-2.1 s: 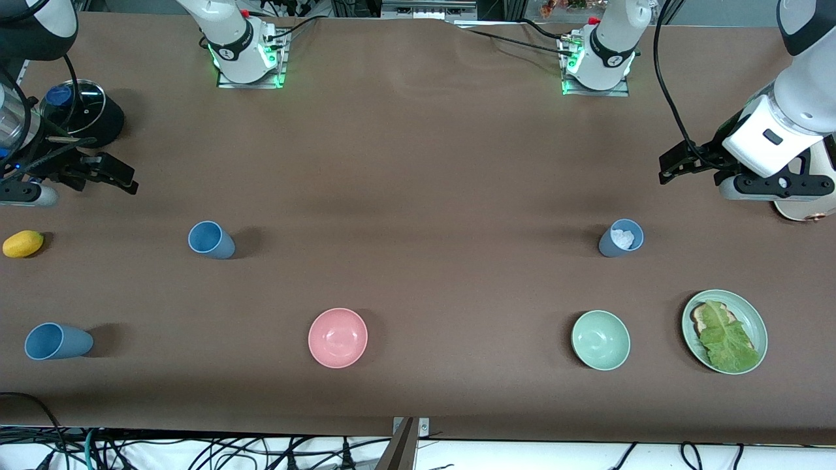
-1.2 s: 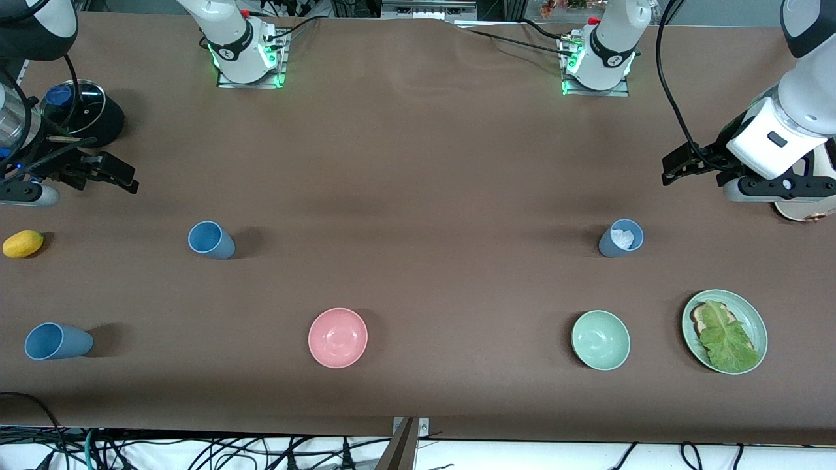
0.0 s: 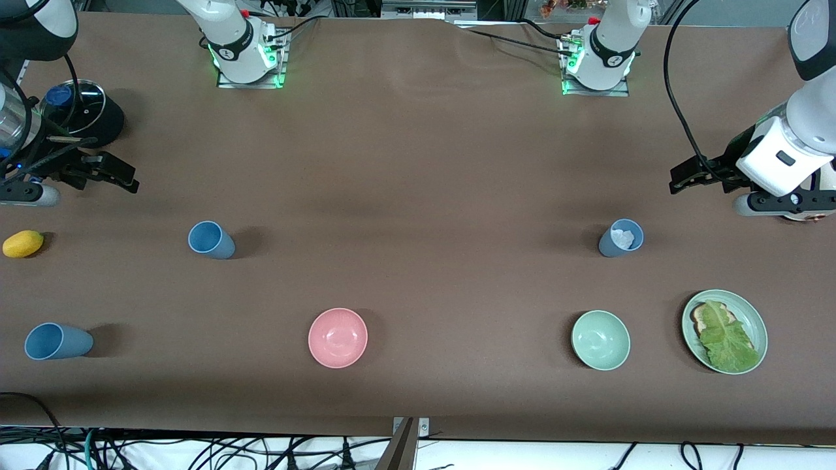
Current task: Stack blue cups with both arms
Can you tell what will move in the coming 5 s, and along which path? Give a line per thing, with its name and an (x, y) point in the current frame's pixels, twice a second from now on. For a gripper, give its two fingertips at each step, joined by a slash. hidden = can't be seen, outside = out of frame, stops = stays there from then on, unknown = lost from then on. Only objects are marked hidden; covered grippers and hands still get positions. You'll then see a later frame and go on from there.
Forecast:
blue cup: (212, 240) (212, 240) (212, 240) (212, 240) (212, 240) (212, 240) (212, 240) (212, 240) (211, 240) (208, 237) (230, 233)
blue cup with white contents: (620, 238) (620, 238) (620, 238) (620, 238) (620, 238) (618, 236) (590, 232) (513, 225) (443, 218) stops
robot's left gripper: (673, 188)/(721, 188) (668, 191)/(715, 190) (670, 197)/(716, 196) (658, 220)/(698, 220) (626, 228)/(661, 230) (623, 232)/(640, 233) (612, 235)/(615, 235) (529, 226)/(531, 227) (455, 219)/(456, 219) (452, 228)/(475, 228) (477, 203)/(519, 204)
robot's right gripper: (86, 185)/(134, 189) (86, 185)/(134, 189) (86, 185)/(134, 188) (94, 190)/(142, 190) (111, 202)/(154, 203) (141, 225)/(179, 227) (159, 232)/(195, 235) (170, 235)/(205, 239) (186, 236)/(200, 238) (188, 235)/(190, 236) (210, 231)/(212, 232)

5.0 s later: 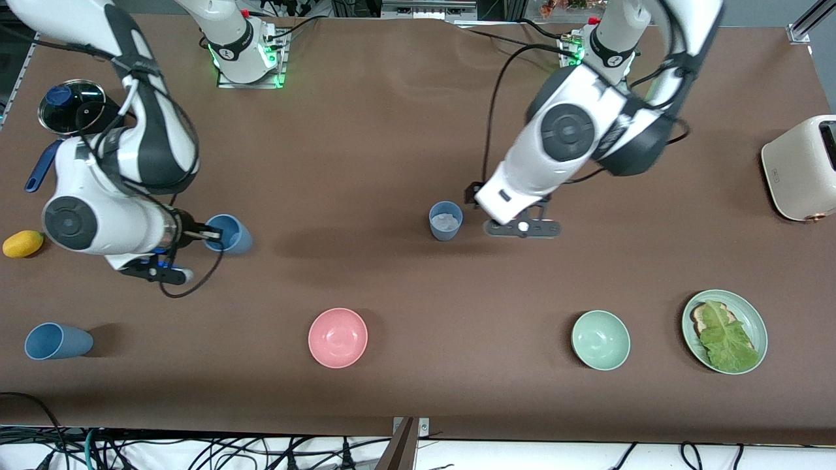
blue cup: (229, 234) (297, 220) (386, 202) (429, 209) (441, 210) stops
robot's left gripper: (475, 202)/(517, 204) (603, 210)/(650, 216) (667, 210)/(716, 219) (693, 178)/(744, 185) (682, 172)/(733, 180) stops
robot's right gripper: (208, 231)/(210, 232) (279, 215)/(281, 216) (369, 194)/(371, 196) (417, 203)/(419, 204) (426, 203)/(428, 204) (429, 203)/(431, 204) (432, 200)/(434, 201) (431, 200)/(434, 202) (419, 196)/(442, 211) (381, 203)/(415, 224) (299, 210)/(338, 228)

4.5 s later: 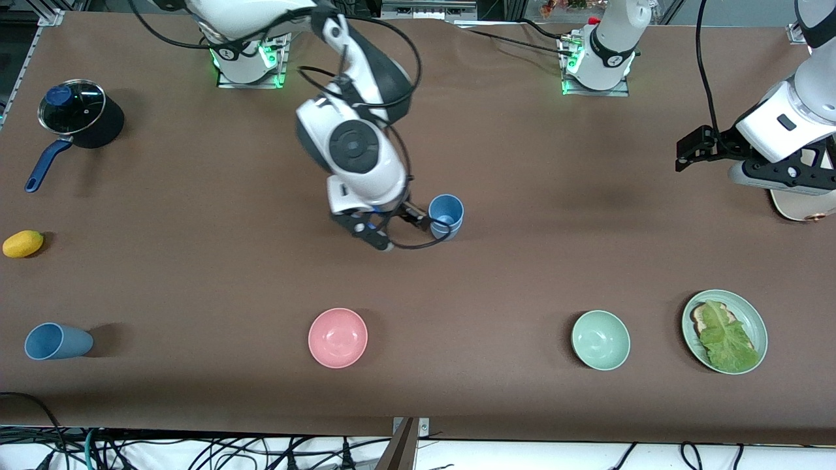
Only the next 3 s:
robot's right gripper: (385, 203)/(419, 224) (304, 210)/(342, 228) (216, 221)/(260, 230) (144, 206)/(190, 208) (84, 159)/(136, 158) (74, 159)/(126, 158) (74, 165)/(126, 164)

